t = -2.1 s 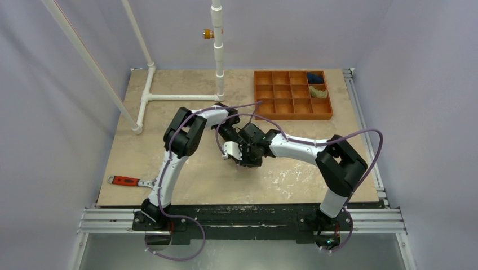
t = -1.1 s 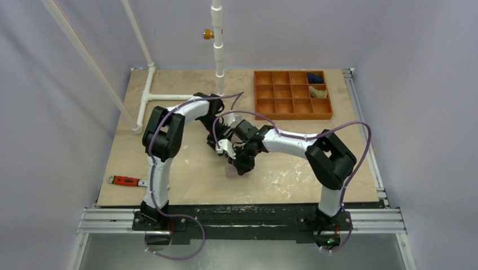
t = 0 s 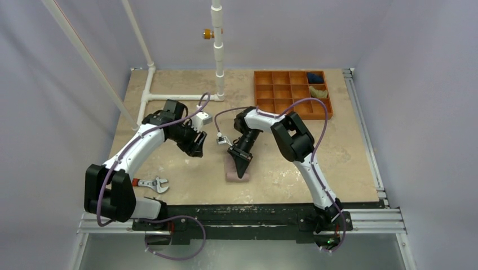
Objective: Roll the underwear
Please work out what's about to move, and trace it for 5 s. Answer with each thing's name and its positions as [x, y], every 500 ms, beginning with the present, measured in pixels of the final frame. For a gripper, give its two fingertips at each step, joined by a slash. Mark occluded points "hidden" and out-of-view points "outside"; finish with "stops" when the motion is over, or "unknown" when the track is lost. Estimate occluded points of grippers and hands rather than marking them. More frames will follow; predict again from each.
pink underwear: [238, 170] [249, 172] [255, 171] [260, 169] [261, 169] [262, 169] [266, 169] [267, 168] [263, 167] [258, 167] [258, 167]
robot's left gripper: [196, 150]/[202, 156] [217, 155]/[221, 164] [250, 162]/[250, 172] [256, 168]/[256, 178] [256, 175]/[255, 177] [257, 175]/[257, 176] [261, 172]/[260, 174] [261, 171]/[261, 172] [259, 169]/[260, 170] [253, 172]/[254, 172] [253, 172]/[254, 172]
robot's right gripper: [240, 178]/[240, 178] [252, 180]/[252, 180] [261, 177]/[261, 177] [261, 177]/[261, 177] [262, 176]/[262, 176] [264, 174]/[264, 174] [270, 166]/[271, 165] [279, 153]/[280, 152] [286, 137]/[288, 136] [290, 136]/[296, 130] [290, 123]/[306, 110]

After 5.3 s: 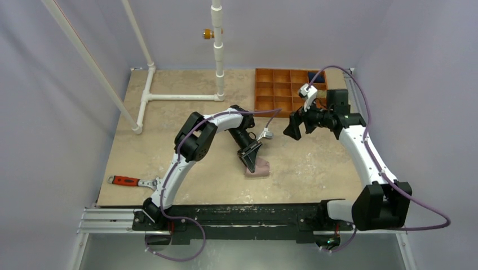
robot's left gripper: [253, 172]/[254, 172] [253, 172]/[254, 173] [253, 173]/[253, 173] [252, 173]/[253, 173] [250, 172]/[254, 171] [248, 173]/[253, 172] [246, 172]/[250, 172] [241, 172]/[246, 172] [237, 170]/[243, 172] stops
robot's right gripper: [283, 132]/[295, 120] [266, 164]/[273, 145] [260, 180]/[261, 162] [259, 175]/[259, 170] [259, 176]/[259, 173] [258, 179]/[257, 176] [254, 178]/[254, 175] [252, 179]/[251, 177] [248, 181]/[248, 179] [246, 181]/[246, 178] [245, 179]/[244, 176]

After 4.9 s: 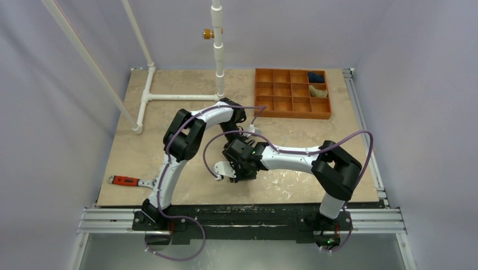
robot's left gripper: [236, 167]/[243, 169] [234, 166]/[241, 169] [228, 160]/[236, 165] [222, 155]/[230, 161] [194, 143]/[204, 149] [186, 143]/[197, 150] [218, 151]/[222, 165] [240, 171]/[240, 186] [239, 172]/[241, 186] [242, 176]/[242, 177] [247, 174]/[247, 176]
robot's right gripper: [244, 179]/[244, 176] [245, 180]/[244, 177] [246, 179]/[245, 177] [245, 179]/[245, 177] [245, 177]/[245, 175] [245, 176]/[245, 175] [250, 183]/[250, 182] [250, 182]/[250, 181] [251, 180]/[251, 180] [252, 180]/[252, 179] [257, 173]/[258, 172]

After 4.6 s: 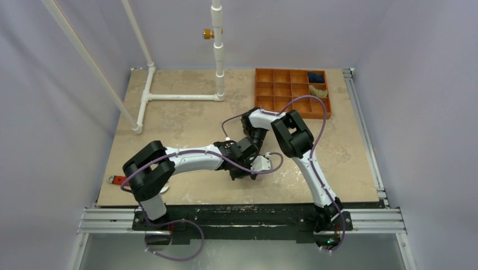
robot's left gripper: [242, 176]/[242, 177] [248, 174]/[248, 176] [252, 172]/[252, 174] [252, 169]/[252, 171] [254, 167]/[254, 169] [254, 168]/[255, 168] [253, 173]/[253, 173] stops
robot's right gripper: [252, 180]/[253, 179] [257, 172]/[259, 171] [267, 161]/[268, 158] [285, 149]/[287, 144] [287, 151]/[291, 143] [272, 162]/[274, 150] [260, 175]/[260, 162] [258, 178]/[258, 166] [258, 178]/[258, 165] [257, 175]/[257, 167] [257, 172]/[257, 171]

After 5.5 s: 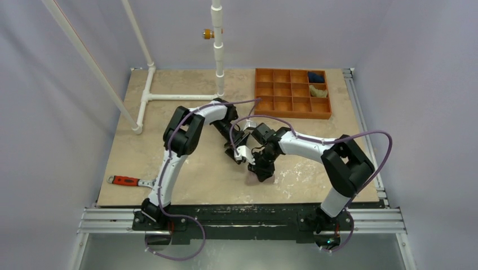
pink underwear: [261, 177] [273, 160] [286, 146] [295, 144] [298, 143] [298, 143] [298, 143] [302, 136] [313, 118] [323, 101] [323, 102]
robot's left gripper: [241, 163]/[246, 162] [239, 155]/[244, 156] [245, 126]/[250, 129] [265, 106]/[270, 114] [264, 106]/[274, 116] [258, 102]/[272, 108] [256, 107]/[270, 110] [254, 115]/[267, 118] [248, 115]/[262, 119] [241, 123]/[253, 130] [236, 125]/[247, 135]
robot's right gripper: [260, 180]/[259, 178] [267, 166]/[267, 164] [284, 145]/[285, 144] [294, 142]/[295, 141] [295, 143]/[297, 142] [295, 144]/[296, 143] [295, 144]/[296, 143] [297, 132]/[298, 131] [318, 101]/[320, 101] [323, 102]/[325, 100] [325, 101]/[327, 100]

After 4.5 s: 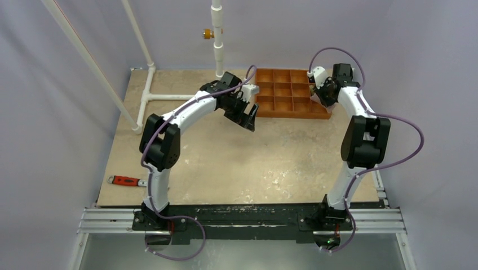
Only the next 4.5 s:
robot's left gripper: [241, 122]/[254, 130] [236, 125]/[247, 135] [236, 126]/[247, 136] [235, 127]/[247, 137] [235, 128]/[247, 137] [235, 128]/[247, 138] [235, 128]/[247, 138] [234, 129]/[245, 139] [233, 127]/[244, 137] [209, 116]/[224, 126]
robot's right gripper: [323, 102]/[325, 100] [325, 101]/[327, 100] [320, 104]/[322, 102] [318, 105]/[319, 104] [316, 108]/[318, 106] [316, 109]/[317, 107] [315, 110]/[321, 104] [312, 112]/[319, 106] [316, 102]/[324, 97] [321, 88]/[335, 81]

